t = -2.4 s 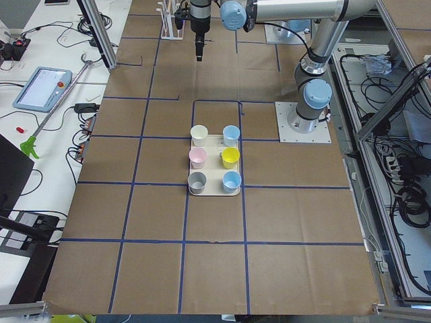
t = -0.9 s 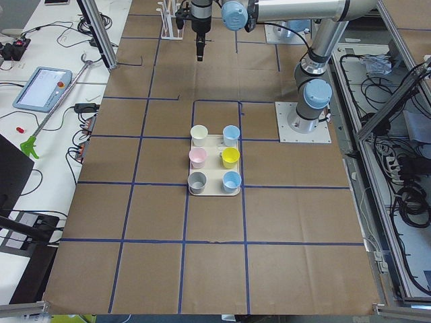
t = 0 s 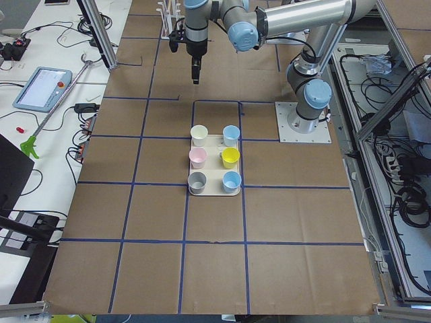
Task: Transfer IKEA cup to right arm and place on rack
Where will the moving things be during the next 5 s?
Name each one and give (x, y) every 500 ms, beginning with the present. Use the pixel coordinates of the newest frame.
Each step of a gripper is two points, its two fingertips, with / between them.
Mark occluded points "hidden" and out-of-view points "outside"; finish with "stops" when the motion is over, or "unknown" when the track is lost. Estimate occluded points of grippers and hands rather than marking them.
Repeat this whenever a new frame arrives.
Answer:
cream plastic cup: (199, 135) (199, 135) (199, 135) (199, 135) (199, 135) (200, 136) (200, 136) (197, 133) (191, 122) (184, 108) (168, 79)
robot's left gripper: (196, 83)/(198, 69) (200, 106)/(202, 90) (198, 118)/(200, 102) (198, 127)/(199, 112) (200, 134)/(201, 119) (203, 136)/(204, 121) (202, 134)/(203, 124) (200, 128)/(200, 128) (191, 113)/(191, 113) (186, 99)/(186, 99) (169, 75)/(169, 75)
robot's right gripper: (212, 4)/outside (212, 4)/outside (212, 3)/outside (212, 3)/outside (211, 3)/outside (212, 3)/outside (212, 3)/outside (209, 3)/outside (201, 3)/outside (195, 4)/(201, 1) (191, 4)/(199, 7)

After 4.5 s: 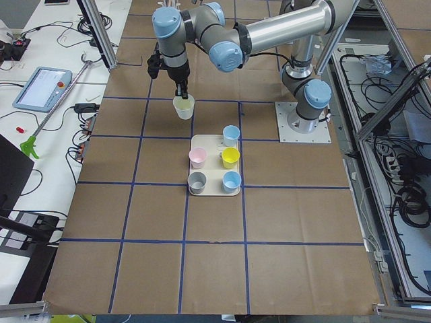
cream plastic cup: (184, 107) (167, 77) (157, 52) (164, 40) (171, 31) (179, 28) (187, 25) stops
robot's left gripper: (186, 99)/(186, 98) (168, 72)/(168, 72) (157, 40)/(157, 40) (163, 28)/(164, 28) (183, 27)/(183, 27) (194, 24)/(195, 24) stops
robot's right gripper: (194, 4)/(201, 1) (191, 5)/(199, 8) (194, 2)/(202, 12) outside/(207, 11) outside/(209, 13) (202, 2)/(211, 17) (199, 8)/(208, 21) (189, 10)/(200, 23) (183, 12)/(194, 25) stops

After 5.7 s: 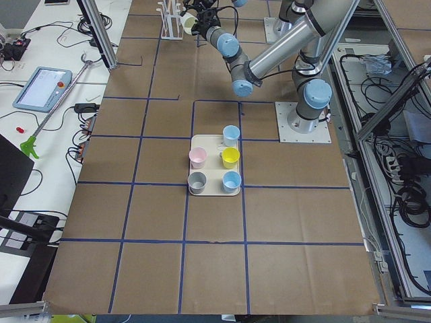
cream plastic cup: (189, 24) (189, 24) (189, 24) (189, 24) (189, 24) (189, 24) (189, 24) (183, 18) (176, 10) (172, 5) hidden
robot's left gripper: (197, 22)/(197, 22) (197, 22)/(197, 22) (196, 22)/(197, 22) (196, 22)/(197, 21) (196, 22)/(197, 21) (195, 21)/(197, 20) (191, 22)/(201, 18) (183, 30)/(200, 22) (176, 42)/(191, 32) (165, 60)/(176, 47) (160, 62)/(168, 49)
robot's right gripper: (182, 17)/(193, 29) (182, 18)/(192, 29) (182, 17)/(191, 28) (181, 17)/(190, 28) (181, 18)/(190, 28) (181, 18)/(190, 28) (181, 18)/(190, 28) (179, 16)/(187, 25) (169, 2)/(177, 12) outside outside

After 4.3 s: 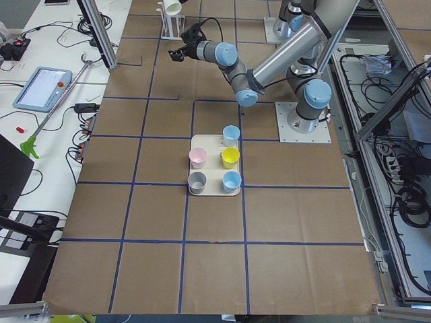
cream plastic cup: (172, 5) hidden hidden hidden hidden (160, 4) (159, 7) (159, 13) (158, 16) stops
robot's left gripper: (170, 52)/(183, 41) (160, 62)/(169, 49) (168, 62)/(174, 48) (193, 57)/(196, 43) (207, 57)/(208, 43) (215, 79)/(217, 65) (228, 109)/(229, 93) (232, 118)/(232, 103) (231, 128)/(232, 113) (230, 134)/(230, 119) (230, 133)/(230, 121)
robot's right gripper: outside/(172, 5) outside outside outside outside (154, 1)/outside (155, 4)/outside (155, 2)/outside outside outside outside

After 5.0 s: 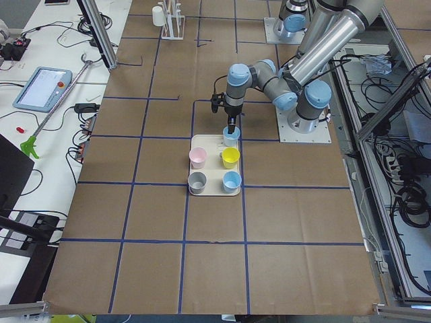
light blue plastic cup: (231, 136) (228, 132) (225, 128) (219, 122) (199, 105) (180, 88) (176, 66) (175, 44) (173, 24) (176, 23) (178, 22)
robot's left gripper: (230, 133)/(230, 121) (232, 129)/(232, 127) (229, 125)/(229, 125) (221, 115)/(221, 115) (205, 101)/(205, 100) (183, 81)/(183, 81) (165, 44)/(165, 44) (170, 24)/(170, 24) (181, 20)/(182, 20) (184, 25)/(185, 25) (185, 21)/(186, 21)
robot's right gripper: outside outside outside outside outside outside/(197, 0) outside/(197, 0) outside/(198, 2) outside/(203, 6) outside/(206, 8) outside/(206, 15)

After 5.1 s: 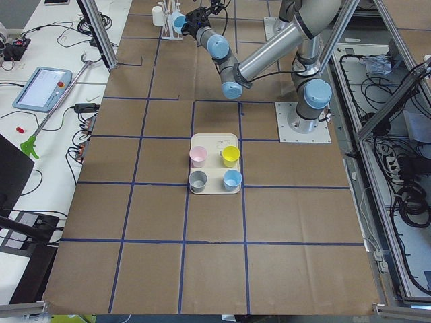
robot's right gripper: (194, 2)/(205, 17) (190, 6)/(201, 20) (186, 8)/(198, 23) (183, 10)/(194, 23) (181, 11)/(192, 25) (177, 13)/(188, 27) (177, 14)/(188, 28) (177, 15)/(188, 28) (177, 17)/(187, 28) stops

